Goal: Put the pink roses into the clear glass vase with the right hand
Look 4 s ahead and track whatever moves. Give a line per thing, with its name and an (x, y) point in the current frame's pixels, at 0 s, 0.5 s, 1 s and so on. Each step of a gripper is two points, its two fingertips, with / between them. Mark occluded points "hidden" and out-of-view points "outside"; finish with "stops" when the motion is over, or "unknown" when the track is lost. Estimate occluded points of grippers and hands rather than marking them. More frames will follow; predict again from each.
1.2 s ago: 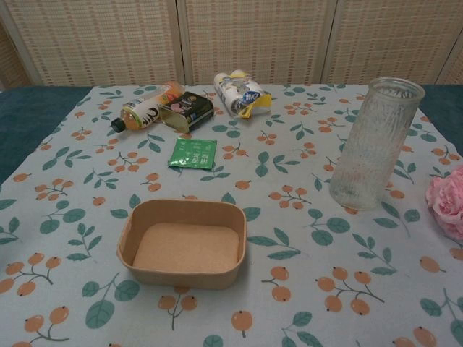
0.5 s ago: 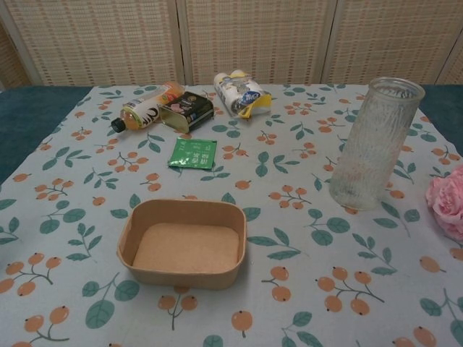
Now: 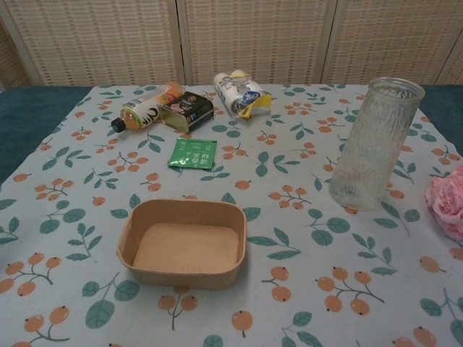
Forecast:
pink rose bouquet: (450, 204) (450, 200) (450, 117) (435, 12) (400, 19) (400, 29) (403, 45) (402, 52) (398, 52)
black robot gripper: outside outside outside outside outside (415, 19)/(411, 12) (414, 51)/(409, 43) (417, 80)/(410, 62) outside

